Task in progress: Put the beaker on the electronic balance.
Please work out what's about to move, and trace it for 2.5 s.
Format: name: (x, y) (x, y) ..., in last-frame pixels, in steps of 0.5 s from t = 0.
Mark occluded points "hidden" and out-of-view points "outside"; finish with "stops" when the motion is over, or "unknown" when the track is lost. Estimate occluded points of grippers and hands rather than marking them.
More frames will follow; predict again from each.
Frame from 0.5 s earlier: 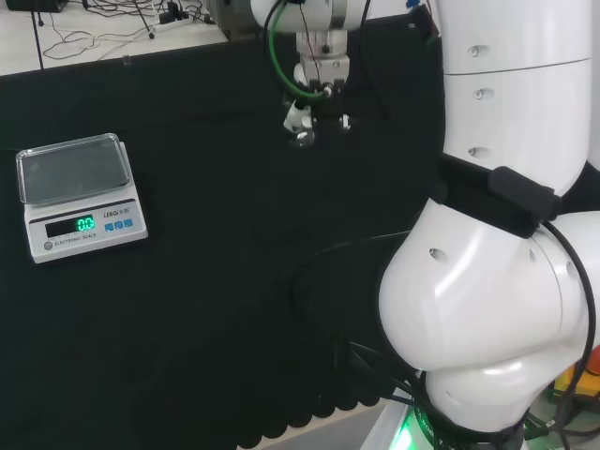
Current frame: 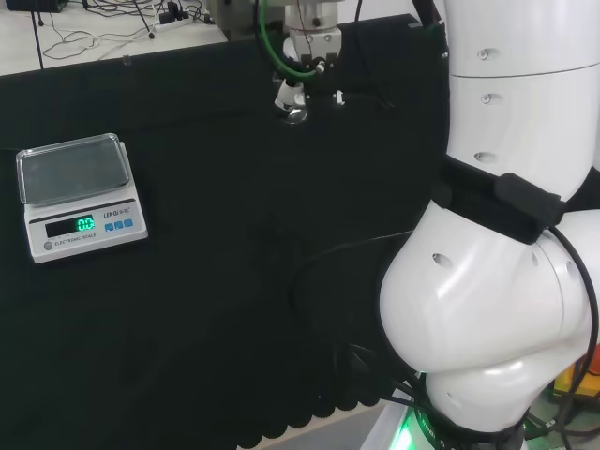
clear glass beaker: (293, 102) (241, 98) (156, 104) (93, 143) (80, 154) (76, 157)
robot's hand: (286, 99) (240, 94) (146, 97) (76, 137) (65, 161) (59, 148)

